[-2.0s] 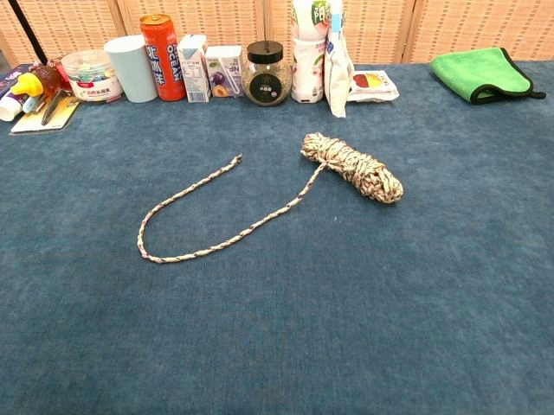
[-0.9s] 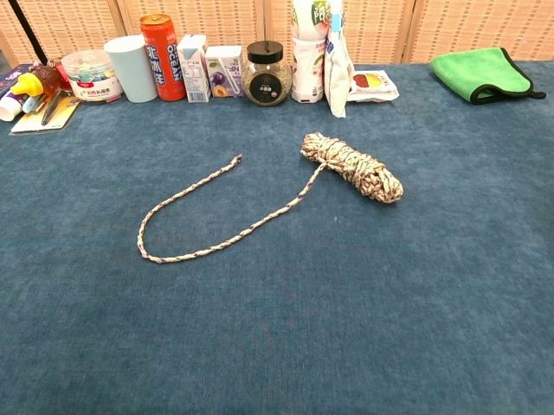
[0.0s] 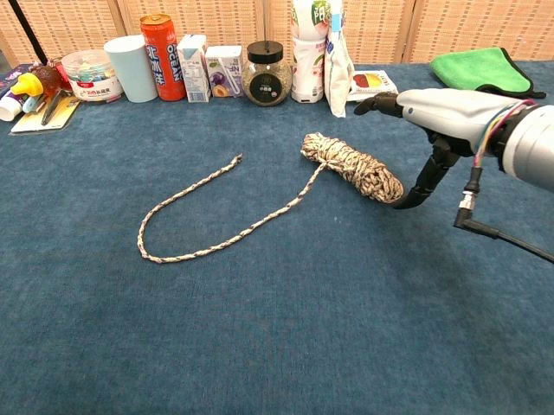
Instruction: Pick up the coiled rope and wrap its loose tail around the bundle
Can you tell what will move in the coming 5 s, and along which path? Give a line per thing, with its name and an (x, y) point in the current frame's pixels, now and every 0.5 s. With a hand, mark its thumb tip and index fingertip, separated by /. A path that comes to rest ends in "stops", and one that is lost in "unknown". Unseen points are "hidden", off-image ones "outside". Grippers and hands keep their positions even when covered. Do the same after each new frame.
coiled beige speckled rope: (348, 168) (348, 168) (348, 162) (351, 154) (351, 149) (350, 147) (355, 134) (371, 119) (385, 112) (393, 109) (400, 109)
left robot hand: outside outside outside outside outside outside outside outside outside (93, 188)/(135, 152) (147, 217)/(180, 196)
right robot hand: (394, 206)/(356, 112) (367, 203)/(345, 121) (364, 188)/(349, 110) (373, 174)/(355, 100) (380, 174)/(359, 112) (380, 163)/(368, 132) (384, 147)/(374, 119) (401, 135)/(391, 103) (416, 129)/(406, 95) (424, 127)/(414, 93) (431, 127)/(421, 93)

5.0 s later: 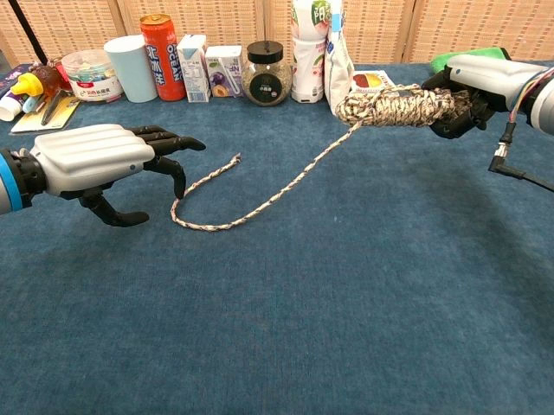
coiled beige speckled rope: (400, 109) (400, 112) (402, 109) (406, 109) (409, 112) (392, 121) (345, 144) (332, 167) (324, 149) (315, 97) (334, 40)
left robot hand: (147, 217)/(180, 196) (166, 217)/(189, 204) (171, 222)/(182, 214) (176, 221)/(182, 218) (171, 193)/(177, 191) (169, 129)/(176, 126) (207, 16)/(214, 10) outside outside outside (181, 49)/(186, 46)
right robot hand: (431, 127)/(421, 93) (431, 129)/(421, 95) (434, 127)/(423, 93) (437, 126)/(427, 93) (439, 129)/(429, 96) (425, 137)/(415, 102) (381, 157)/(367, 125) (369, 177)/(351, 144) (362, 168)/(347, 130) (354, 132)/(352, 86) (366, 79)/(377, 40)

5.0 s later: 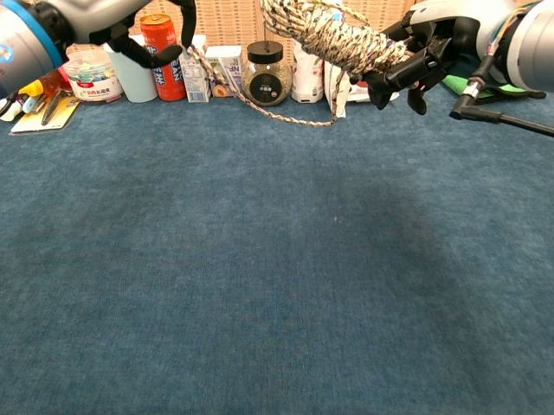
coiled beige speckled rope: (334, 40) (332, 62) (314, 101) (302, 133) (301, 155) (300, 164) (292, 139) (303, 76) (320, 57) (333, 65) (341, 84)
left robot hand: (181, 49)/(186, 46) (203, 78)/(209, 75) (211, 43)/(217, 40) outside outside outside (238, 1)/(244, 0) (223, 87)/(228, 82) (218, 120)/(223, 116) (216, 117)/(221, 114) (229, 126)/(235, 123)
right robot hand: (366, 79)/(377, 40) (364, 93)/(375, 55) (346, 131)/(352, 94) (334, 158)/(333, 123) (335, 177)/(329, 143) (342, 185)/(329, 146) (335, 166)/(325, 123) (339, 111)/(346, 69) (351, 91)/(363, 53) (362, 94)/(374, 60) (365, 110)/(377, 77)

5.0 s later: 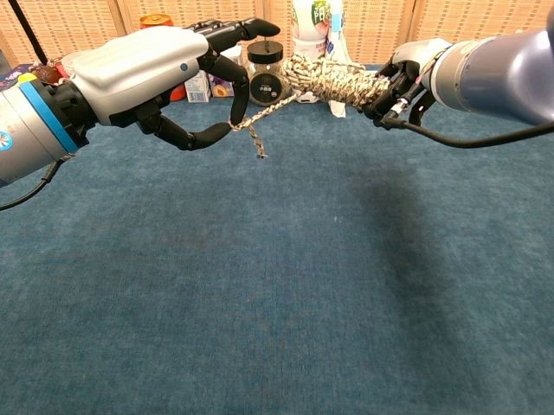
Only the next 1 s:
coiled beige speckled rope: (341, 84) (353, 86) (351, 94)
right robot hand: (365, 110)/(377, 77) (379, 113)/(391, 80) (381, 119)/(392, 86)

